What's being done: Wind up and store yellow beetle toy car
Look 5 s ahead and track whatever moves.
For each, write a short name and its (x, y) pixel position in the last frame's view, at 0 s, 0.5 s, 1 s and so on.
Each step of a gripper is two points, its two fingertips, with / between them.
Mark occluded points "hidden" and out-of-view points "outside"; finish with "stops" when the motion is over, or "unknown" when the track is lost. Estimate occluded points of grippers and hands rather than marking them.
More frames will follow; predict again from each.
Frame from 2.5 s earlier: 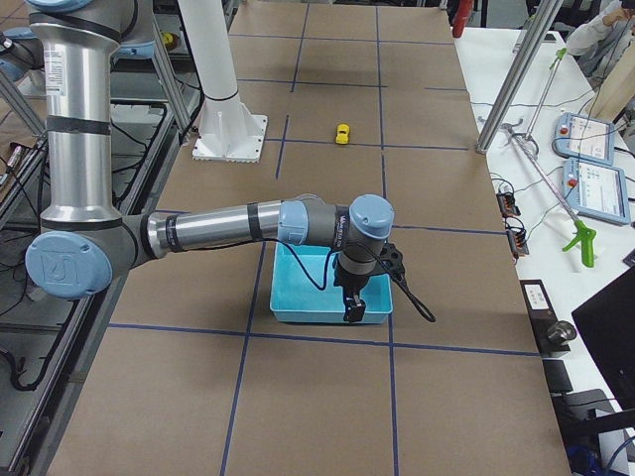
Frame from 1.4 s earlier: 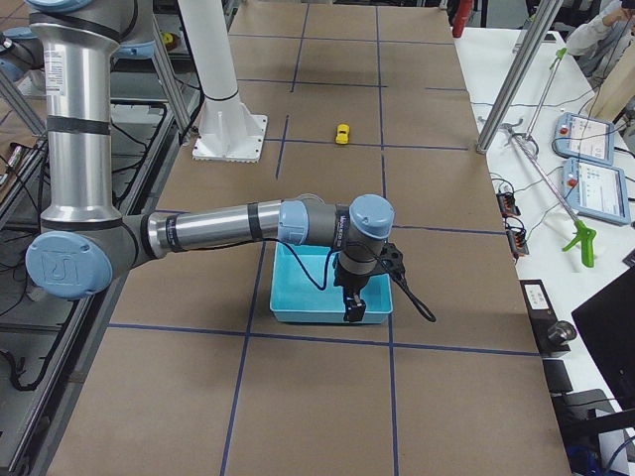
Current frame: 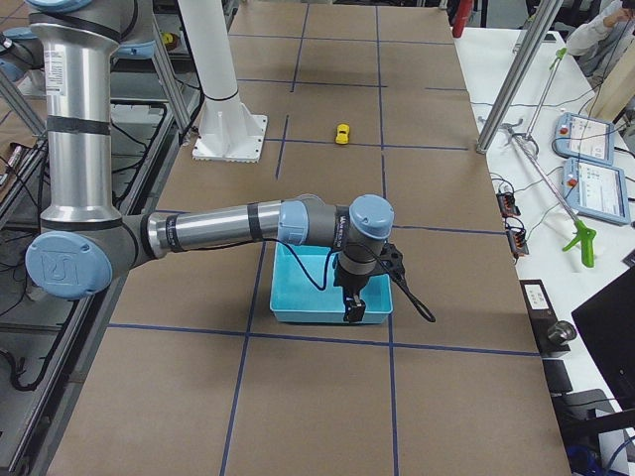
robot's left gripper: outside/(356, 3) outside/(357, 3) outside/(367, 1) (381, 8)/(376, 17) (387, 28)/(373, 35) (377, 65)/(357, 68) (363, 93)/(342, 93) (358, 111)/(337, 111) (355, 123)/(334, 123) (356, 127)/(334, 127) (355, 130)/(334, 130)

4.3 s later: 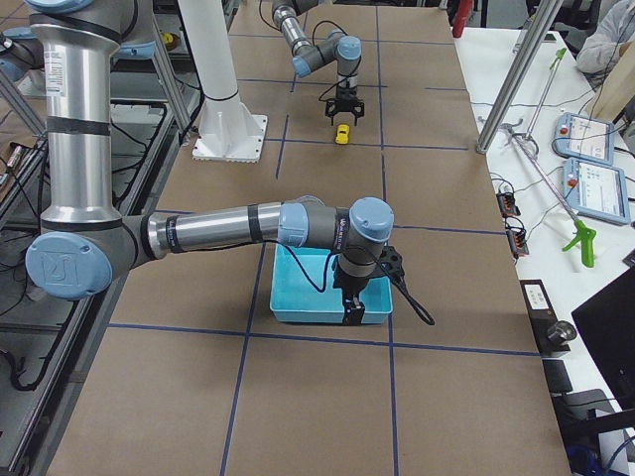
yellow beetle toy car: (342, 134) (342, 134) (342, 134) (343, 133) (343, 133) (344, 132) (345, 131) (346, 131) (346, 129) (345, 127) (344, 120)

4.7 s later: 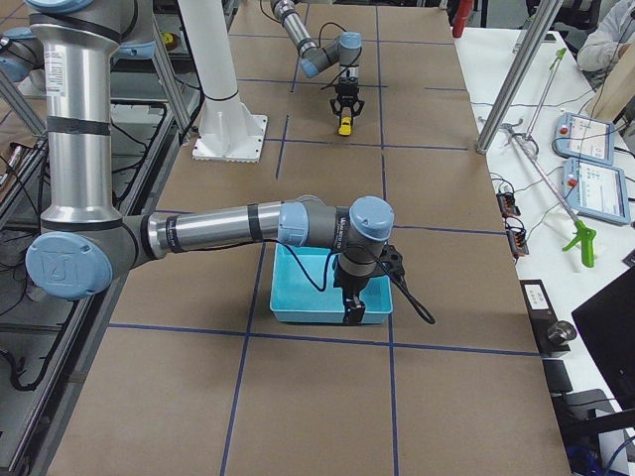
yellow beetle toy car: (345, 126) (343, 116) (342, 106) hidden hidden hidden hidden (325, 234) stops
robot's left gripper: (352, 126)/(342, 126) (350, 120)/(340, 119) (348, 108)/(339, 107) (355, 93)/(335, 93) (358, 88)/(338, 88) (367, 76)/(349, 78) (370, 54)/(355, 59) (379, 26)/(371, 35) (377, 1)/(375, 12) outside outside
robot's right gripper: (338, 289)/(347, 321) (338, 289)/(347, 321) (338, 289)/(347, 321) (338, 289)/(347, 321) (338, 289)/(347, 321) (338, 288)/(348, 320) (337, 289)/(346, 321) (344, 248)/(358, 277) (337, 196)/(356, 218) (321, 176)/(343, 194) (312, 190)/(339, 198)

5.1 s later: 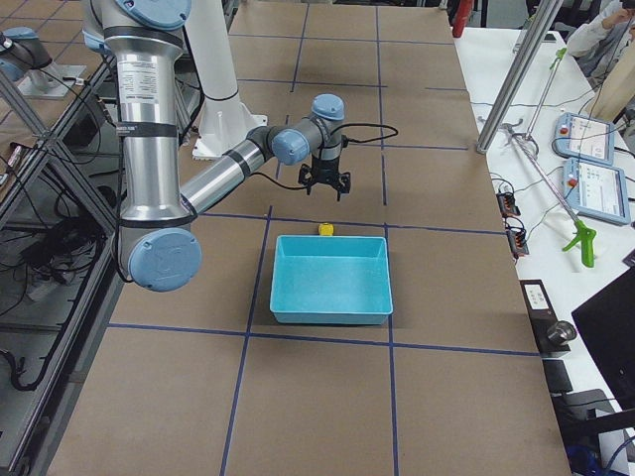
yellow beetle toy car: (325, 234) (325, 234) (325, 234) (324, 235) (326, 228) (329, 221) (325, 238) (323, 256) (324, 270) (325, 284) (325, 287)
robot's right gripper: (311, 195)/(338, 201) (310, 216)/(337, 218) (307, 234)/(334, 235) (307, 238)/(332, 239) (316, 234)/(329, 234) (323, 222)/(336, 223) (323, 232)/(338, 232) (313, 275)/(328, 274) (316, 288)/(331, 288) (319, 284)/(333, 283) (309, 279)/(338, 279)

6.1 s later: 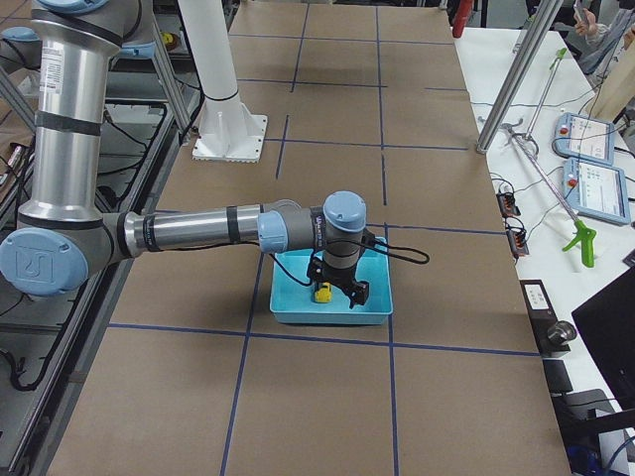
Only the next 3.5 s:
robot's right gripper: (321, 290)/(351, 306) (322, 297)/(335, 330) (317, 308)/(315, 344) stops

